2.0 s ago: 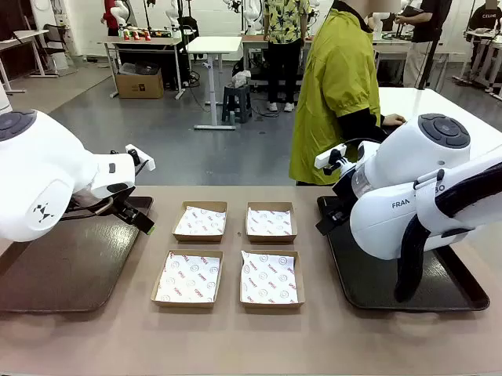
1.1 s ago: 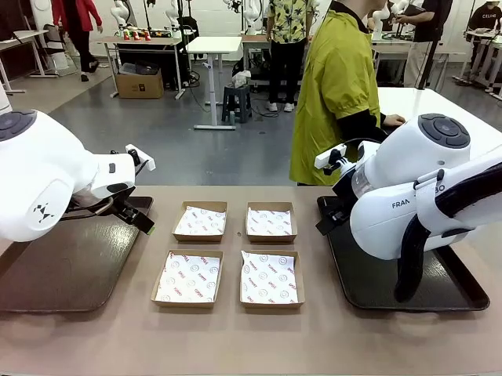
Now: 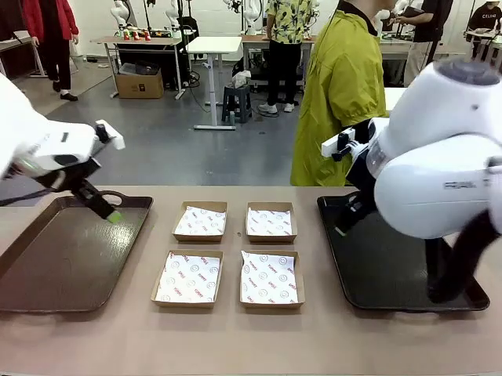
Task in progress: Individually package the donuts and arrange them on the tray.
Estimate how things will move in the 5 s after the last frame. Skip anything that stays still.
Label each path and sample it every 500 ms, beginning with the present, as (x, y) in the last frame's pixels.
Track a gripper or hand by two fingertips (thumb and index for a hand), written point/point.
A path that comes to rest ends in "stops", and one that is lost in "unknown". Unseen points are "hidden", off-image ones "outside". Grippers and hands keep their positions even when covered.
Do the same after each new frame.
small black serving tray: hidden (395, 121) (385, 119) (351, 125) (304, 129) (258, 137) (235, 146) (241, 154) (236, 157) (226, 161) (226, 160)
red glazed donut: hidden (384, 118) (371, 114) (343, 114) (304, 120) (265, 126) (251, 136) (257, 142) (251, 144) (241, 147) (241, 147)
yellow sprinkled donut: hidden (384, 126) (369, 121) (327, 117) (281, 119) (240, 124) (224, 132) (227, 139) (219, 142) (209, 146) (210, 146)
dark donut with white drizzle: hidden hidden hidden (355, 125) (298, 129) (246, 136) (220, 147) (223, 157) (218, 161) (208, 165) (208, 165)
chocolate donut with golden sprinkles: hidden hidden (402, 113) (370, 120) (323, 129) (275, 138) (251, 150) (258, 159) (255, 163) (246, 166) (245, 166)
hand on the left: outside outside (384, 128)/(388, 135) (324, 127)/(318, 133) (264, 126)/(257, 132) (213, 130)/(207, 134) (191, 138)/(184, 142) (190, 146)/(182, 151) (180, 150)/(174, 157) (170, 155)/(164, 161) (172, 155)/(165, 161)
hand on the right: outside (385, 109)/(391, 111) (384, 107)/(390, 110) (370, 113)/(377, 116) (337, 127)/(346, 130) (299, 138)/(308, 141) (282, 150)/(293, 155) (294, 157)/(304, 163) (290, 157)/(301, 163) (279, 161)/(291, 167) (278, 160)/(291, 167)
robot's left gripper: (120, 220)/(99, 199) (69, 235)/(56, 211) (75, 231)/(61, 207) (68, 225)/(62, 226) (2, 181)/(18, 214) outside stops
robot's right gripper: (366, 209)/(338, 230) (408, 226)/(379, 255) (408, 227)/(379, 255) (413, 215)/(390, 206) (469, 223)/(469, 192) (497, 243)/outside (499, 247)/outside stops

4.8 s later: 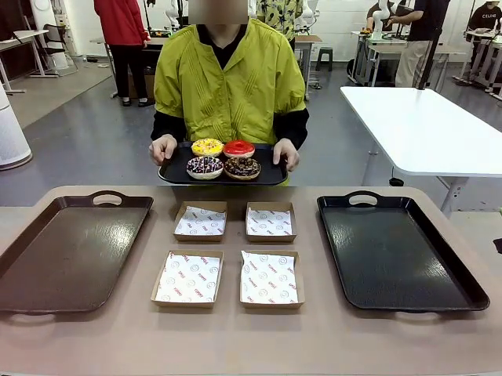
small black serving tray: (223, 163) (231, 157) (248, 150) (253, 145) (250, 144) stops
red glazed donut: (238, 150) (246, 143) (260, 138) (264, 133) (262, 132) stops
yellow sprinkled donut: (207, 148) (215, 142) (231, 136) (235, 132) (233, 132) stops
dark donut with white drizzle: (205, 168) (213, 161) (231, 154) (236, 148) (233, 146) stops
chocolate donut with golden sprinkles: (242, 168) (249, 161) (266, 155) (271, 148) (267, 147) (264, 146) stops
hand on the left: (168, 157)/(161, 164) (177, 150)/(170, 157) (195, 144)/(189, 150) (201, 140)/(195, 146) (199, 140)/(192, 146) (197, 139)/(191, 146) stops
hand on the right: (276, 163)/(289, 169) (281, 157)/(294, 163) (296, 150)/(307, 157) (299, 145)/(311, 150) (299, 143)/(309, 150) (300, 142)/(307, 150) (299, 143)/(307, 150) (294, 144)/(304, 149) outside outside outside
robot's right gripper: (499, 248)/outside (498, 248)/outside (460, 207)/(446, 178) (376, 167)/(344, 149) (346, 187)/(310, 182) (331, 195)/(296, 192) (334, 194)/(299, 192) (327, 200)/(293, 199) (316, 209)/(284, 206) (306, 219)/(280, 217) (298, 220)/(285, 220)

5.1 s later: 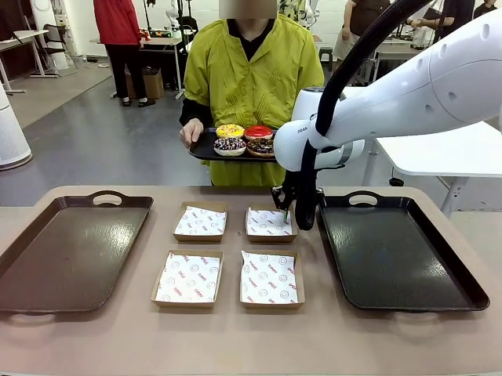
small black serving tray: (246, 145) (246, 145) (246, 145) (244, 142) (244, 141) (243, 144) (243, 146) (243, 147) (245, 148) (243, 149) (237, 151)
red glazed donut: (258, 133) (258, 133) (258, 133) (257, 131) (257, 127) (254, 119) (251, 111) (251, 110) (265, 142) (284, 155) (305, 157)
yellow sprinkled donut: (230, 132) (230, 132) (230, 132) (228, 130) (228, 129) (228, 131) (227, 133) (227, 135) (228, 135) (225, 136) (219, 138)
dark donut with white drizzle: (230, 146) (230, 146) (230, 146) (228, 143) (228, 143) (228, 146) (227, 149) (227, 151) (230, 151) (227, 152) (220, 153)
paper-lined cardboard box: (271, 222) (272, 223) (270, 224) (272, 186) (277, 155) (276, 154) (276, 154) (275, 154) (276, 155) (289, 156) (312, 156)
hand on the left: (195, 141)/(189, 146) (194, 141)/(189, 146) (194, 141)/(189, 146) (192, 136)/(187, 143) (196, 126)/(191, 139) (216, 118)/(218, 128) (236, 110)/(245, 117) (253, 111)/(267, 115) (255, 147)/(270, 149) (237, 157)/(247, 160) (206, 150)/(206, 155)
robot's right gripper: (293, 220)/(290, 220) (293, 220)/(293, 220) (293, 216)/(293, 216) (300, 171)/(299, 171) (303, 149)/(302, 149) (301, 145)/(301, 145) (301, 145)/(301, 145) stops

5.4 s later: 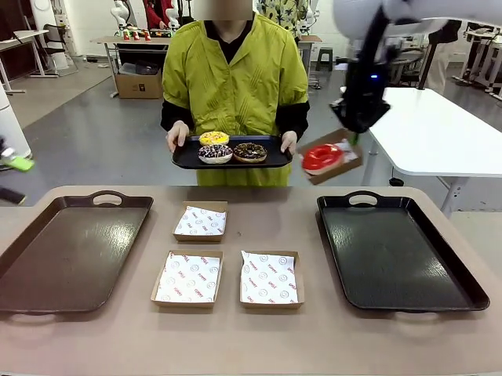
small black serving tray: (232, 152) (233, 151) (236, 151) (243, 150) (250, 149) (254, 148) stops
red glazed donut: (322, 158) (344, 186) (357, 203) (357, 203) (356, 204) (355, 204) (352, 207) (348, 211) (345, 211) (344, 213) (347, 217)
yellow sprinkled donut: (214, 139) (215, 139) (218, 138) (225, 136) (232, 135) (236, 134) stops
dark donut with white drizzle: (215, 154) (215, 154) (219, 153) (226, 152) (233, 151) (238, 150) stops
chocolate donut with golden sprinkles: (250, 153) (251, 152) (254, 152) (261, 151) (268, 151) (272, 150) stops
paper-lined cardboard box: (329, 157) (352, 184) (364, 201) (364, 201) (363, 201) (362, 202) (359, 205) (354, 209) (350, 209) (350, 211) (352, 216)
hand on the left: (180, 145)/(173, 151) (182, 144)/(174, 151) (187, 143)/(177, 150) (195, 141)/(185, 148) (203, 139)/(192, 147) (208, 138)/(197, 145) stops
hand on the right: (282, 151)/(292, 154) (283, 151)/(292, 153) (286, 150)/(295, 153) (295, 149)/(302, 152) (303, 148)/(308, 151) (308, 146)/(312, 150) stops
robot's left gripper: (35, 169)/(27, 199) (111, 143)/(82, 158) (157, 175)/(124, 175) (180, 198)/(149, 196) (184, 207)/(154, 204) (183, 207)/(153, 204) (183, 209)/(153, 206) (193, 215)/(161, 215) (195, 217)/(164, 217) (191, 220)/(168, 219) (185, 220)/(177, 220)
robot's right gripper: (358, 145)/(358, 145) (398, 175)/(398, 175) (386, 194)/(385, 194) (387, 193)/(386, 193) (387, 193)/(386, 193) (387, 193)/(386, 193) (383, 196)/(383, 196) (378, 202)/(377, 202) (374, 203)/(373, 203) (377, 204)/(368, 203) (387, 205)/(362, 202)

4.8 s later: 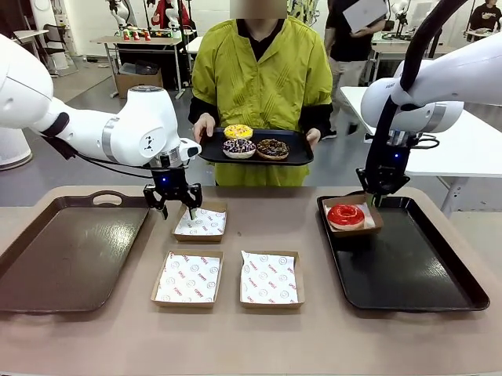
small black serving tray: (256, 146) (255, 146) (254, 145) (254, 144) (253, 142) (251, 141) (252, 142) (252, 144) (258, 146) (251, 146) (244, 146)
yellow sprinkled donut: (238, 132) (238, 132) (237, 131) (237, 129) (237, 127) (233, 124) (230, 121) (213, 117) (189, 167) (192, 172) (192, 172)
dark donut with white drizzle: (239, 148) (238, 148) (237, 147) (237, 145) (237, 144) (234, 142) (234, 144) (236, 146) (242, 150) (235, 150) (227, 149)
chocolate donut with golden sprinkles: (273, 149) (272, 149) (271, 148) (271, 146) (271, 145) (268, 144) (269, 145) (270, 147) (275, 149) (268, 150) (261, 150)
paper-lined cardboard box: (201, 222) (201, 222) (197, 208) (192, 191) (187, 173) (185, 164) (186, 167) stops
hand on the left: (209, 136)/(198, 143) (209, 136)/(198, 143) (208, 133)/(196, 142) (207, 129)/(195, 140) (206, 126)/(193, 138) (220, 123)/(232, 119) (226, 125)/(238, 128) (206, 121)/(220, 128) (169, 172)/(180, 179) (191, 137)/(203, 143) (193, 142)/(187, 145)
hand on the right: (307, 143)/(312, 149) (305, 143)/(312, 148) (305, 143)/(312, 148) (305, 144)/(312, 148) (305, 144)/(312, 147) (302, 144)/(310, 148) (303, 145)/(311, 149) (303, 146)/(311, 150) (307, 146)/(315, 150) (301, 146)/(309, 150) (295, 148)/(303, 152)
robot's left gripper: (183, 220)/(178, 220) (186, 220)/(175, 220) (181, 220)/(181, 220) (178, 207)/(178, 207) (164, 170)/(164, 170) (161, 158)/(161, 158) stops
robot's right gripper: (388, 204)/(360, 201) (385, 206)/(362, 203) (390, 204)/(358, 199) (402, 198)/(375, 184) (476, 199)/(467, 170) (492, 199)/(494, 165) (497, 208)/(500, 173) stops

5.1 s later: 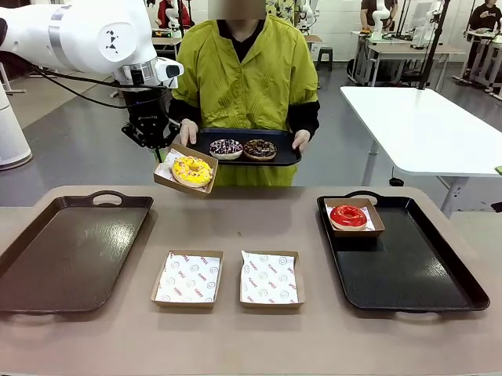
yellow sprinkled donut: (192, 172) (183, 165) (111, 169) (88, 192) (89, 201) (91, 202) (93, 203) (105, 209) (114, 209) (118, 211) (118, 211)
chocolate donut with golden sprinkles: (260, 150) (256, 150) (257, 150) (261, 150) (265, 151) stops
paper-lined cardboard box: (186, 171) (177, 164) (101, 167) (79, 190) (81, 199) (83, 200) (85, 201) (98, 207) (107, 207) (111, 210) (111, 210)
hand on the right: (294, 148)/(302, 152) (290, 149)/(298, 152) (291, 149)/(299, 152) (295, 149)/(303, 152) (299, 150)/(307, 152) (301, 151)/(309, 154) (303, 152)/(311, 156) outside outside outside outside
robot's left gripper: (162, 161)/(162, 161) (152, 154)/(151, 154) (76, 153)/(76, 153) (51, 184)/(50, 184) (56, 189)/(56, 189) (56, 188)/(55, 188) (62, 193)/(62, 193) (77, 199)/(77, 199) (87, 201)/(87, 201) (89, 205)/(89, 205) (87, 205)/(87, 205)
robot's right gripper: (497, 209)/(499, 174) (489, 204)/(487, 171) (434, 193)/(413, 170) (375, 218)/(345, 205) (367, 224)/(336, 212) (367, 222)/(337, 210) (357, 232)/(321, 227) (327, 261)/(286, 261) (322, 274)/(283, 274) stops

